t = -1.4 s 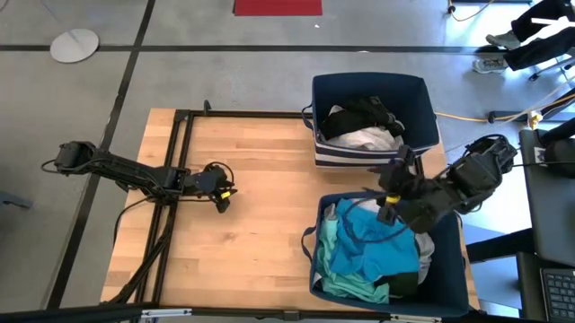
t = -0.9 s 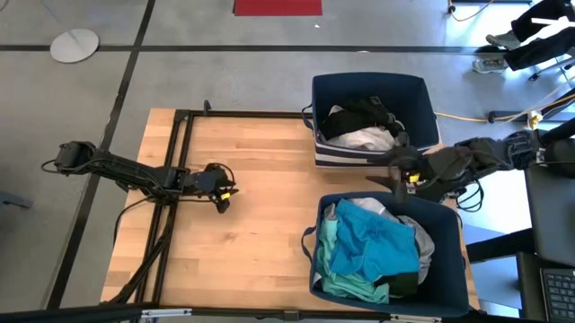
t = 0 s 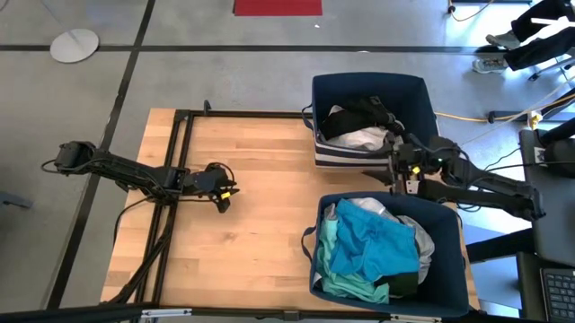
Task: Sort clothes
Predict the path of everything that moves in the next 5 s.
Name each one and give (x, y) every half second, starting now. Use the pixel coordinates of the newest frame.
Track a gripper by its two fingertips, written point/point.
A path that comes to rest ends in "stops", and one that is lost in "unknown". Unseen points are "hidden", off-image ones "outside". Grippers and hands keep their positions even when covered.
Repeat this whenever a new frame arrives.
robot's left gripper: (237, 185)/(240, 190) (237, 185)/(240, 190) (237, 184)/(240, 190) (244, 177)/(245, 183) (232, 168)/(232, 175) (226, 165)/(227, 172) stops
robot's right gripper: (361, 171)/(359, 157) (379, 164)/(380, 150) stops

